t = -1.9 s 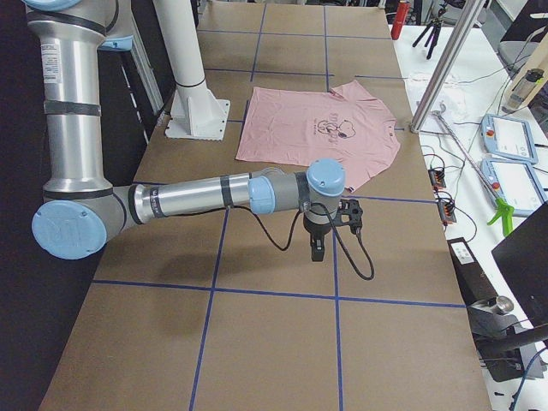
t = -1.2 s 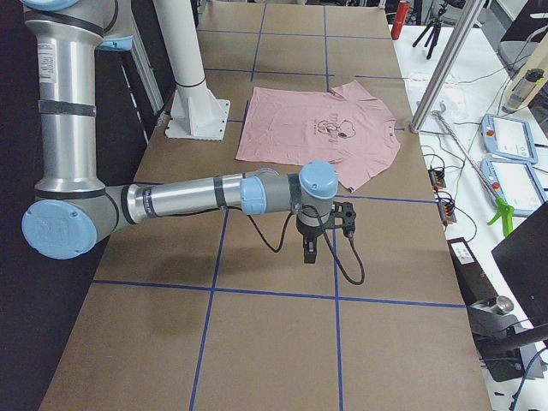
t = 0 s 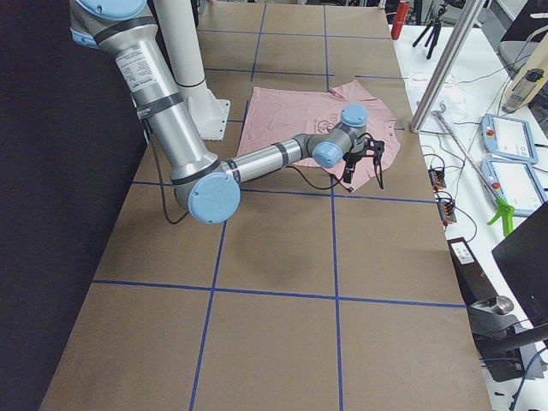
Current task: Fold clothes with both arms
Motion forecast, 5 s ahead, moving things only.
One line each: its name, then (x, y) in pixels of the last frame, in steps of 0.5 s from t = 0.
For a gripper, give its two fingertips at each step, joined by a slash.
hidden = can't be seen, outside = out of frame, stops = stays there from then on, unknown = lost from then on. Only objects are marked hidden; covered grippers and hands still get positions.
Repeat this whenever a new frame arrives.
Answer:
robot's left gripper: outside outside outside outside outside outside outside (321, 1)/(319, 6) (339, 38)/(340, 43) (353, 69)/(354, 76) (356, 79)/(357, 84)
robot's right gripper: (353, 164)/(348, 183) (359, 174)/(353, 188) (357, 182)/(351, 194) (352, 187)/(351, 190) (353, 178)/(353, 179) (355, 154)/(355, 154) (358, 144)/(357, 146) (356, 134)/(349, 147) (343, 126)/(335, 144) (334, 123)/(327, 142) (333, 124)/(326, 143)

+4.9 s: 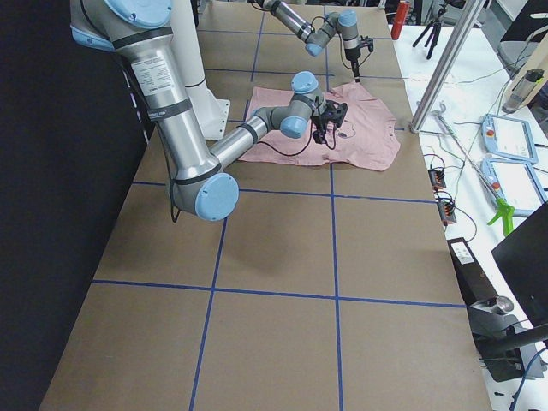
robot's left gripper: (356, 78)/(357, 84) (356, 81)/(356, 85) (358, 83)/(358, 83) (357, 93)/(357, 93) (361, 103)/(362, 103) (349, 104)/(350, 107) (322, 94)/(322, 97) (306, 91)/(307, 93) stops
robot's right gripper: (333, 124)/(326, 143) (334, 124)/(326, 142) (336, 123)/(328, 142) (339, 126)/(331, 145) (340, 129)/(332, 148) (334, 126)/(327, 144) (291, 124)/(280, 140) (253, 140)/(241, 152) (245, 151)/(233, 161) (243, 155)/(233, 163) (238, 157)/(238, 157)

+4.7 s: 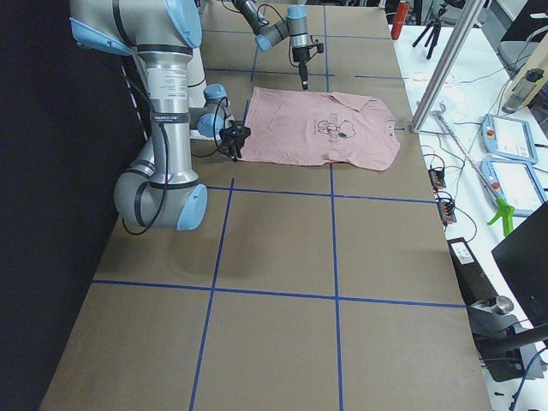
pink T-shirt: (317, 128) (317, 128) (317, 128) (317, 128) (317, 128) (317, 128) (317, 128) (317, 128) (315, 128) (309, 126) (304, 125)
robot's left gripper: (305, 89)/(306, 91) (301, 89)/(302, 92) (277, 84)/(277, 89) (262, 82)/(264, 88) (258, 83)/(261, 89) (254, 85)/(256, 91) (253, 86)/(255, 92) (253, 88)/(255, 93) (254, 90)/(254, 90) (249, 84)/(249, 84) (234, 74)/(234, 74)
robot's right gripper: (240, 158)/(236, 161) (238, 155)/(238, 155) (238, 151)/(238, 152) (238, 151)/(238, 152) (238, 151)/(238, 152) (238, 152)/(237, 152) (238, 151)/(238, 152) (238, 152)/(238, 152) (239, 152)/(238, 152) (237, 152)/(236, 152) (231, 142)/(231, 142)

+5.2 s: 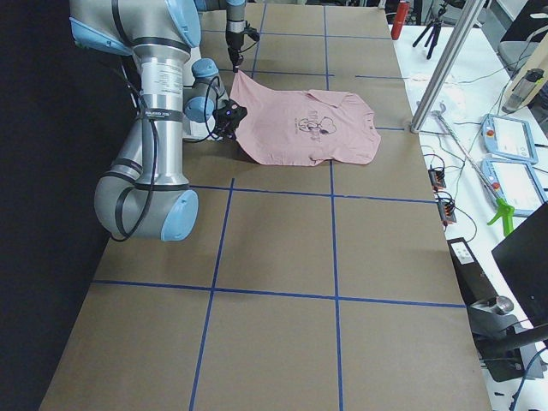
pink T-shirt: (301, 124) (315, 125) (329, 126) (333, 127) stops
robot's left gripper: (244, 75)/(244, 75) (296, 79)/(296, 80) (333, 77)/(333, 77) (346, 83)/(346, 83) (350, 87)/(350, 87) (351, 88)/(351, 88) (349, 86)/(351, 88) (344, 84)/(345, 85) stops
robot's right gripper: (244, 135)/(244, 135) (297, 135)/(297, 135) (341, 146)/(341, 146) (361, 150)/(361, 151) (365, 157)/(365, 157) (366, 157)/(365, 157) (368, 141)/(361, 152) (331, 149)/(321, 163) (311, 153)/(299, 164) (306, 156)/(296, 166) (303, 161)/(299, 164)

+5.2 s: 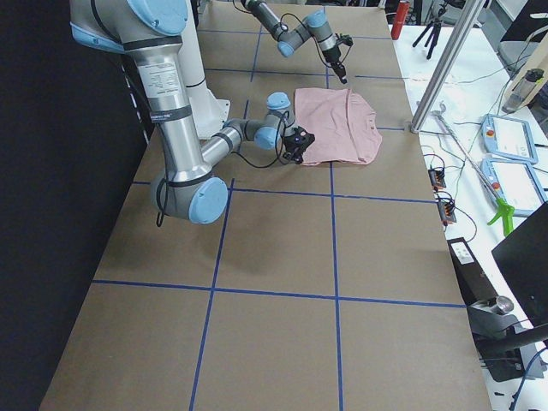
pink T-shirt: (336, 127) (312, 133) (282, 141) (274, 143) (267, 144) (267, 144) (267, 144) (267, 144) (267, 144) (271, 142) (287, 133)
robot's left gripper: (343, 84)/(345, 85) (343, 82)/(345, 83) (332, 80)/(334, 80) (316, 79)/(319, 80) (286, 88)/(292, 92) (275, 94)/(280, 99) (272, 97)/(276, 102) (272, 98)/(276, 103) (273, 100)/(276, 103) (276, 100)/(276, 100) (296, 89)/(296, 89)
robot's right gripper: (301, 162)/(301, 162) (279, 155)/(278, 156) (222, 138)/(221, 138) (207, 134)/(199, 141) (242, 117)/(226, 131) (266, 117)/(249, 132) (270, 119)/(253, 133) stops

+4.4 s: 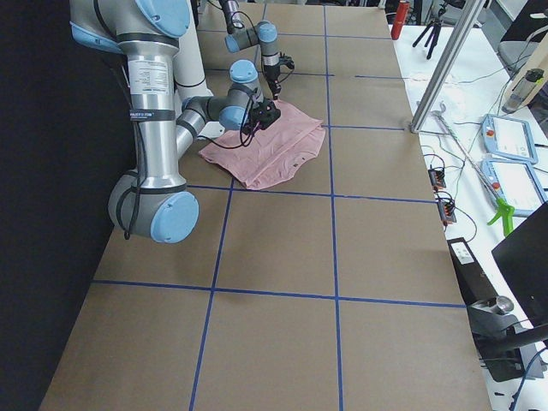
pink T-shirt: (267, 144) (284, 135) (301, 126) (317, 118) stops
robot's left gripper: (276, 101)/(276, 101) (290, 91)/(290, 91) (334, 87)/(334, 87) (365, 88)/(365, 89) (356, 77)/(359, 82) (343, 70)/(347, 74) stops
robot's right gripper: (270, 121)/(254, 135) (270, 121)/(254, 135) (271, 120)/(255, 135) (275, 121)/(259, 135) (281, 117)/(266, 131) (267, 115)/(261, 129) (265, 118)/(262, 130) (264, 123)/(264, 134) (265, 127)/(264, 137) (262, 138)/(262, 148) (268, 130)/(268, 141)

